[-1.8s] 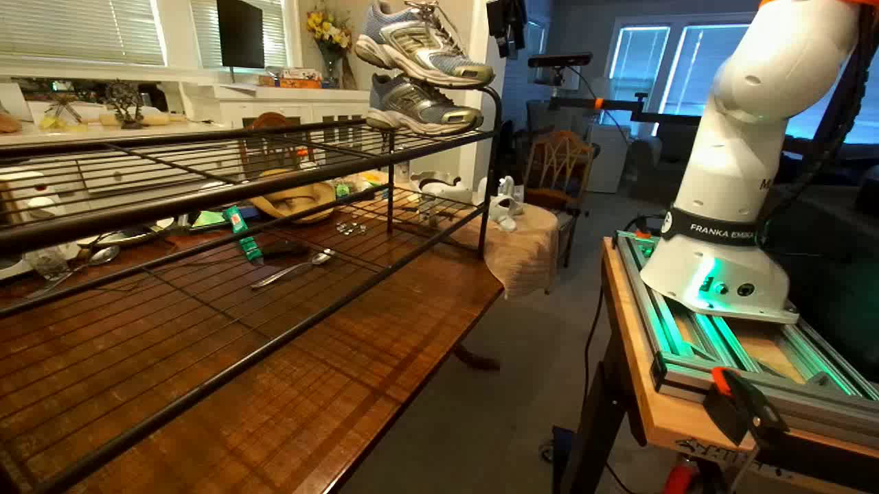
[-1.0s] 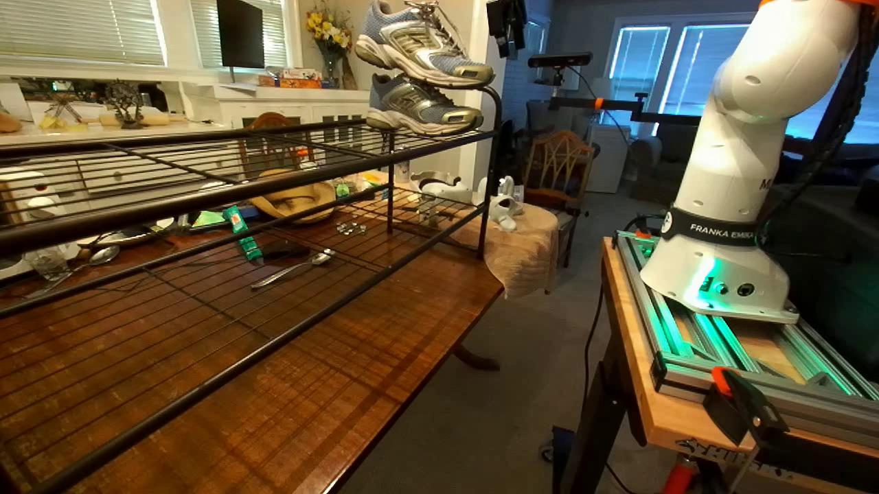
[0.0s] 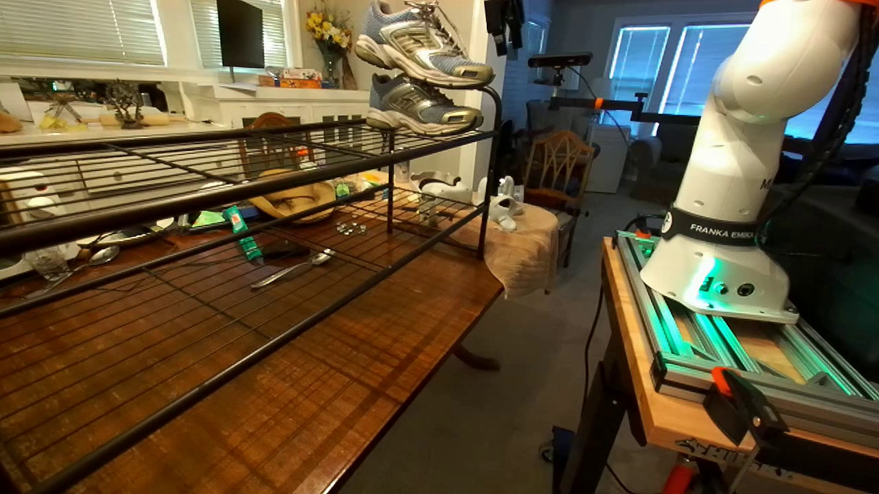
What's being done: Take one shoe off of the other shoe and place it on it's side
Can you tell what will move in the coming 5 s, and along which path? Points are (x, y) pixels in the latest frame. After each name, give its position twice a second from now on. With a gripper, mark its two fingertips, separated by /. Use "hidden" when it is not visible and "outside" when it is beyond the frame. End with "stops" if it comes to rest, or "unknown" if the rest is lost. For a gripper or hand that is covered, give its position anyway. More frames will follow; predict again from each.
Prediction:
blue and gray sneaker: (422, 48) (422, 48) (422, 48) (418, 52) (398, 74) (378, 97) (367, 110) stops
gripper: (517, 47)/(504, 54) (506, 34)/(492, 31) (486, 27)/(474, 12) (448, 31)/(437, 10) (431, 30)/(424, 10) (432, 50)/(429, 37) (433, 58)/(432, 54) (436, 57)/(434, 46) (438, 58)/(436, 51) (424, 43)/(416, 46) (409, 46)/(399, 51)

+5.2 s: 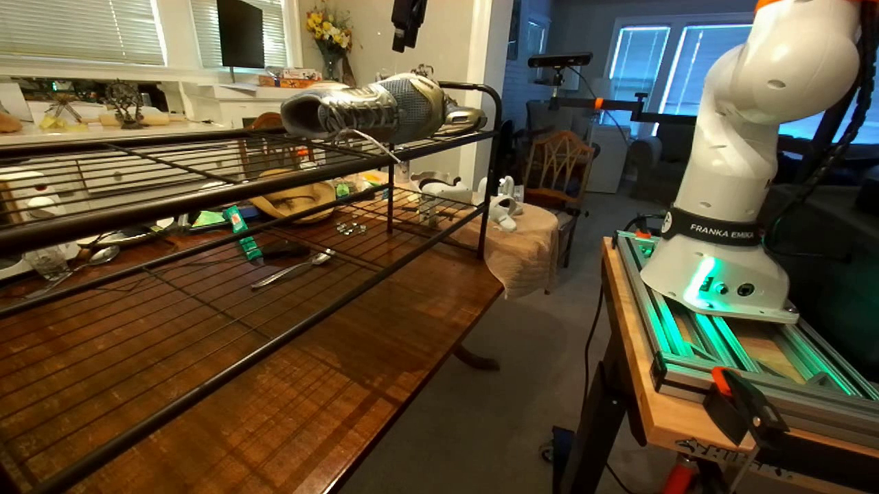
gripper: (409, 46)/(399, 51) (395, 36)/(383, 40) (373, 38)/(361, 38) (356, 55)/(347, 54) (344, 74)/(344, 83) (338, 70)/(348, 92) (353, 64)/(361, 91) (386, 59)/(385, 89) (394, 61)/(385, 88) (366, 71)/(346, 93) (341, 72)/(322, 97)

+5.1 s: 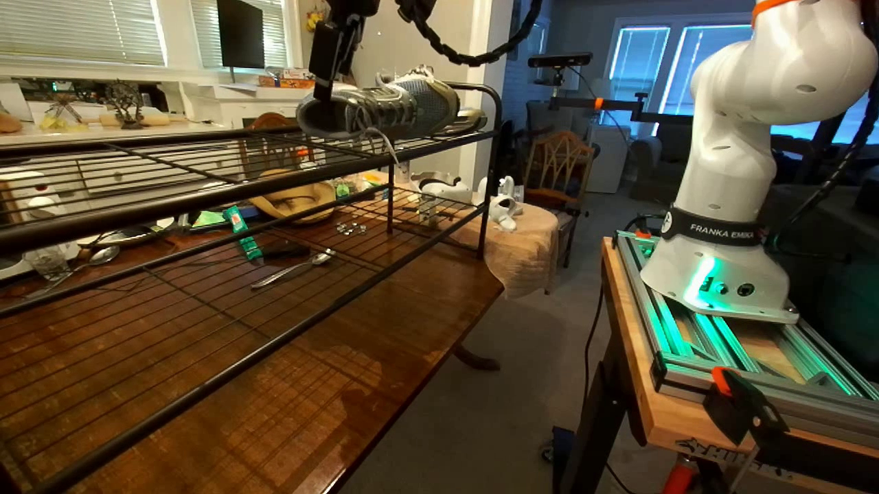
blue and gray sneaker: (379, 108) (379, 108) (380, 108) (382, 107) (385, 104) (384, 101) (378, 99) (361, 97) (353, 107) stops
gripper: (339, 72)/(322, 98) (333, 72)/(323, 105) (330, 71)/(325, 108) (336, 80)/(333, 99) (344, 76)/(342, 82) (358, 72)/(356, 74) (358, 77)/(354, 78) (339, 72)/(335, 73) (339, 79)/(324, 82) (350, 61)/(316, 64) (379, 37)/(346, 42)

